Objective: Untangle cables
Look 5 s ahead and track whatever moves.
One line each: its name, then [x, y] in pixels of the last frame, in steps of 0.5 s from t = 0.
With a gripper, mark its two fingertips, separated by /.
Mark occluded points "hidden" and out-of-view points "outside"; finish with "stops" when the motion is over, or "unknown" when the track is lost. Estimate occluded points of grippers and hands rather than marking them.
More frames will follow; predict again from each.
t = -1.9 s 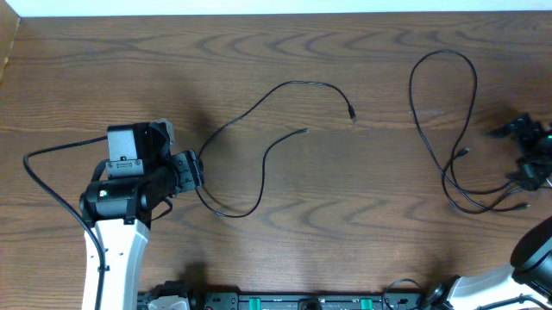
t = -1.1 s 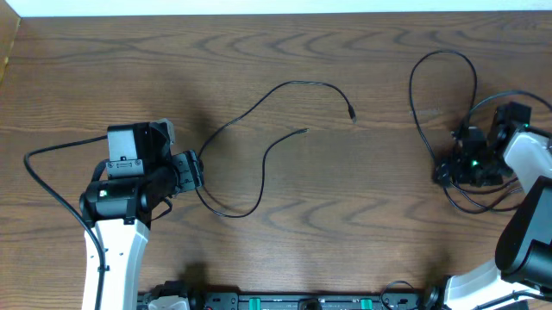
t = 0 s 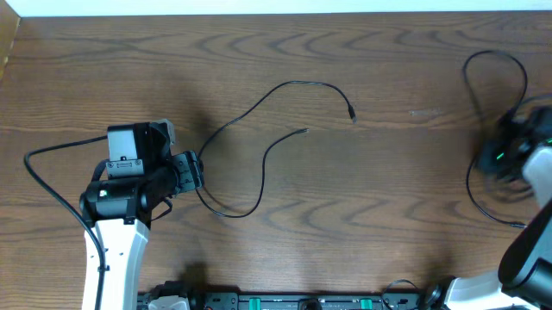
long black cable: [494, 143] [514, 144] [515, 148] [515, 150] [515, 150] [516, 145] [520, 134] [528, 124] [536, 114] [536, 111] [536, 105]
robot's right gripper: [496, 152]/[496, 152] outside outside [505, 128]/[524, 144] [470, 190]/[470, 190] [494, 190]/[494, 190] [506, 160]/[506, 160] [540, 156]/[540, 156] outside [532, 147]/[534, 151] [417, 113]/[454, 121]

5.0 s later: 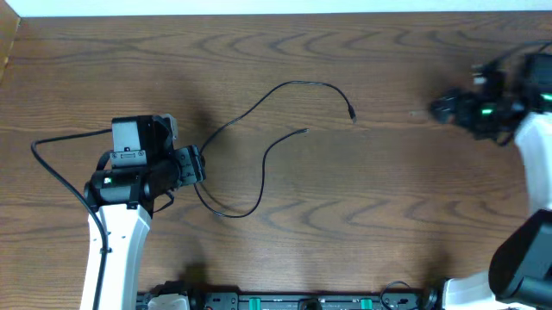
short black cable: [261, 143] [261, 143] [261, 143] [262, 143] [264, 142] [326, 116] [479, 143] [542, 176] [529, 178] [528, 168] [527, 165]
robot's left gripper: [171, 168]/[198, 161] [181, 157]/[211, 151] [113, 135]/[141, 115] [90, 139]/[119, 115] [97, 145]/[126, 122] [110, 149]/[140, 127] [129, 149]/[160, 130] [136, 161]/[167, 144] [138, 168]/[171, 152] [167, 155]/[202, 149] [171, 155]/[206, 150]
robot's right gripper: [428, 108]/[464, 118] [314, 179]/[336, 151] [250, 221]/[258, 180] [212, 216]/[224, 180] [209, 212]/[210, 210] [326, 80]/[326, 80] outside outside outside outside [527, 149]/[541, 190]

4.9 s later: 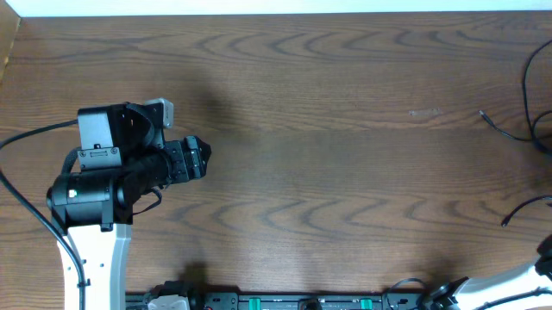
robot's left gripper: [171, 155]/[205, 150] [170, 152]/[205, 149] [153, 164]/[194, 165] [146, 166]/[190, 169] stops
robot's right gripper: [550, 158]/outside [421, 135]/[456, 146] [388, 159]/[437, 144] [450, 276]/[512, 256] outside outside outside [509, 230]/outside [449, 164]/[505, 159] [426, 168]/[470, 175] [423, 170]/[465, 176]

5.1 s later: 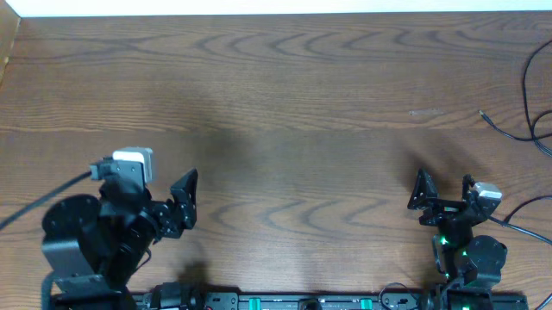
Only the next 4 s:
robot's left gripper: [148, 169]/[192, 172] [144, 205]/[185, 201] [171, 168]/[206, 170] [176, 165]/[213, 175] [177, 170]/[214, 182] [151, 183]/[188, 179] stops

